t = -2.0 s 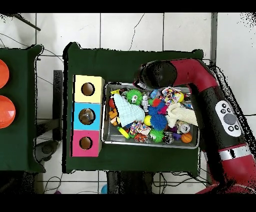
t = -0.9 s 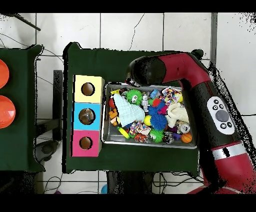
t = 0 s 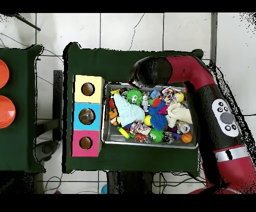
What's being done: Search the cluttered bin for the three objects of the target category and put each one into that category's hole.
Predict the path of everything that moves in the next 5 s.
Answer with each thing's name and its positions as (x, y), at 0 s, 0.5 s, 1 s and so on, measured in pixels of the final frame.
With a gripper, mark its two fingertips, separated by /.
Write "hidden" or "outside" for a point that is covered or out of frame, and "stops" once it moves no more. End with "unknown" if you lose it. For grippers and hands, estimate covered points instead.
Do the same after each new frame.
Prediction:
gripper: (133, 80)/(137, 72) (141, 84)/(145, 76) (148, 80)/(153, 73) (151, 79)/(157, 73) (151, 78)/(158, 72) (151, 77)/(158, 72) (154, 79)/(161, 74) (157, 78)/(164, 73) (154, 78)/(161, 73) (148, 80)/(154, 75) (140, 81)/(145, 75)

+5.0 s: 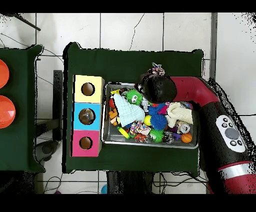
gripper: (140, 81)/(146, 75) (139, 78)/(145, 72) (144, 78)/(150, 72) (146, 83)/(152, 77) (147, 86)/(152, 79) (144, 85)/(148, 77) (143, 85)/(146, 77) (144, 84)/(147, 76) (146, 85)/(149, 77) (151, 82)/(154, 74) (155, 79)/(158, 71)

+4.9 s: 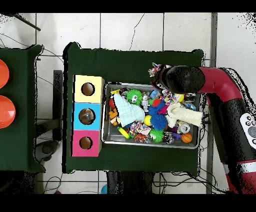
gripper: (154, 80)/(157, 72) (157, 78)/(160, 70) (154, 81)/(157, 73) (151, 82)/(154, 74) (149, 83)/(152, 75) (151, 82)/(154, 75) (154, 84)/(157, 76) (154, 85)/(157, 77) (154, 85)/(156, 77) (152, 86)/(155, 78) (146, 87)/(148, 80)

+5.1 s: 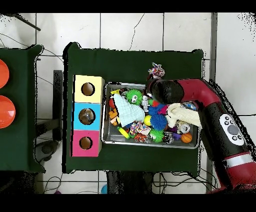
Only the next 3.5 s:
gripper: (145, 87)/(147, 80) (142, 89)/(144, 82) (148, 88)/(150, 81) (156, 90)/(159, 82) (159, 90)/(162, 82) (160, 93)/(163, 85) (163, 95)/(166, 87) (167, 98)/(170, 90)

